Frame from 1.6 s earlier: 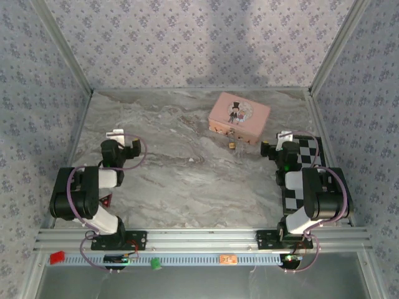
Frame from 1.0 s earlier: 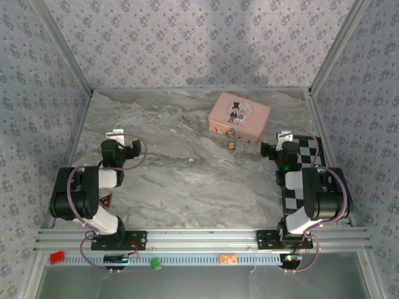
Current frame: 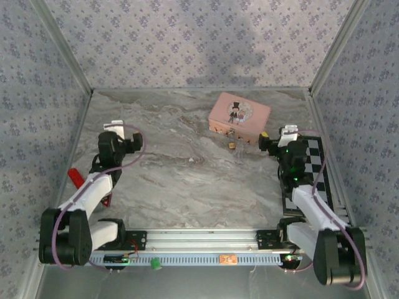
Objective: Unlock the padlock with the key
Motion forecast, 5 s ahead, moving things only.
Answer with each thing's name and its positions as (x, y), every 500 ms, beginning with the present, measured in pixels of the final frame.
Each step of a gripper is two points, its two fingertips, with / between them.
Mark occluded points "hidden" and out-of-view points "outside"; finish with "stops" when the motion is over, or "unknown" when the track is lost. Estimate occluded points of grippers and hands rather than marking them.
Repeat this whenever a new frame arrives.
robot's left gripper: (113, 135)/(136, 133) (101, 159)/(118, 144) (108, 170)/(125, 156) (90, 159)/(109, 144) (73, 164)/(94, 148) (70, 168)/(92, 151) stops
robot's right gripper: (265, 133)/(288, 133) (275, 134)/(293, 143) (223, 163)/(244, 162) (167, 181)/(188, 173) (143, 203)/(159, 191) (139, 211)/(148, 203) (140, 211)/(146, 206) (139, 208)/(144, 204) (141, 207)/(144, 204) (143, 204)/(145, 203) (143, 207)/(147, 203)

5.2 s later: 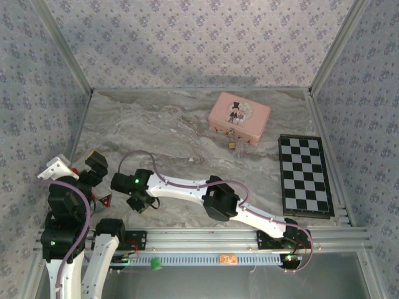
robot's left gripper: (73, 169)/(94, 152) (73, 169)/(95, 152) (79, 167)/(100, 151) (106, 162)/(125, 148) (148, 163)/(159, 153) (162, 161)/(170, 154) (164, 159)/(170, 154) (165, 159)/(170, 155) (167, 159)/(169, 157) (168, 159)/(169, 158) (166, 155)/(166, 155)
robot's right gripper: (142, 207)/(147, 203) (149, 204)/(149, 204) (156, 198)/(156, 198) (169, 178)/(169, 178) (185, 165)/(185, 165) (179, 163)/(179, 163) (176, 167)/(176, 167) (175, 165)/(175, 164) (174, 165)/(174, 165) (173, 164)/(173, 164) (172, 170)/(183, 161)

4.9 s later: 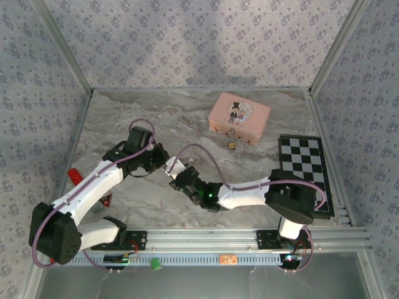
robot's left gripper: (168, 159)/(169, 158) (174, 143)/(174, 143) (192, 147)/(192, 147) (195, 141)/(195, 141) (192, 142)/(192, 143) (190, 142)/(190, 142) (192, 140)/(192, 140) stops
robot's right gripper: (172, 165)/(175, 163) (187, 167)/(200, 159) (204, 160)/(213, 156) (206, 156)/(211, 150) (204, 155)/(208, 149) (203, 154)/(207, 148) (200, 151)/(203, 145) (198, 149)/(199, 144) (196, 149)/(197, 146) stops

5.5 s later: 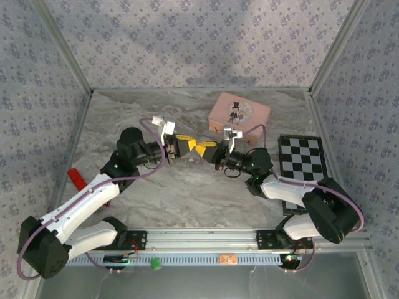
pink tin box: (239, 117) (239, 117) (239, 117) (239, 117) (239, 117) (239, 117) (239, 117) (237, 118) (235, 120) (228, 121) (196, 125)
small silver key: (196, 145) (199, 143) (215, 148) (232, 153) (242, 158) (247, 162) (248, 163) (248, 163) (248, 163) (248, 162) (243, 162)
robot's left gripper: (195, 140)/(195, 140) (185, 135)/(193, 142) (165, 134)/(179, 135) (194, 144)/(208, 142) (216, 144)/(228, 143) (228, 142)/(237, 142) (231, 141)/(237, 141) (232, 142)/(236, 142) (232, 142)/(235, 142) (220, 145)/(222, 144) (189, 149)/(191, 148)
robot's right gripper: (197, 146)/(197, 146) (201, 145)/(201, 145) (221, 150)/(221, 150) (238, 155)/(238, 155) (246, 159)/(246, 159) (249, 163)/(249, 163) (250, 164)/(250, 164) (250, 164)/(250, 164) (250, 164)/(250, 164) (250, 164)/(250, 164) (245, 162)/(245, 162)

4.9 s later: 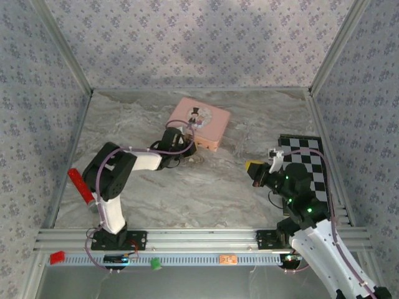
pink tin box: (199, 123) (179, 135) (182, 139) (183, 140) (183, 140) (184, 139) (184, 141) (183, 143) (181, 143) (177, 142) (175, 141)
brass padlock: hidden hidden hidden hidden (193, 170) (192, 170) (193, 172) (193, 173) (191, 174) (187, 173) (185, 170)
small silver key: (244, 162) (237, 161) (231, 162) (228, 162) (228, 163) (228, 163) (227, 163) (226, 162) hidden hidden (211, 169)
robot's left gripper: (193, 147)/(194, 147) (178, 160)/(180, 159) (186, 167)/(188, 166) (189, 168)/(193, 167) (189, 166)/(193, 164) (190, 162)/(194, 160) (191, 163)/(193, 162) (192, 167)/(194, 166) (189, 167)/(190, 167) (186, 166)/(187, 165) (184, 164)/(185, 164)
robot's right gripper: (247, 163)/(247, 163) (239, 160)/(240, 160) (233, 161)/(233, 161) (232, 162)/(232, 162) (231, 162)/(231, 162) (230, 163)/(230, 163) (230, 161)/(230, 161) (229, 161)/(229, 161) (227, 163)/(227, 163) (223, 165)/(223, 165) (215, 171)/(215, 171)

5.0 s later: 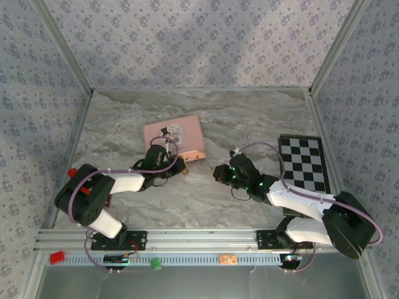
pink tin box: (175, 141) (174, 139) (172, 137) (171, 135) (171, 134) stops
brass padlock: (185, 170) (184, 168) (184, 166) (184, 163) (184, 161) stops
small silver key: (211, 169) (203, 172) (195, 176) (190, 176) (189, 173) (188, 169) stops
robot's left gripper: (184, 164)/(185, 164) (184, 162)/(184, 162) (184, 160)/(185, 159) (183, 158)/(184, 157) stops
robot's right gripper: (214, 171)/(214, 171) (204, 177)/(204, 177) (197, 180)/(197, 180) (193, 179)/(193, 179) (191, 174)/(191, 174) (191, 173)/(191, 173) (190, 167)/(190, 167) stops

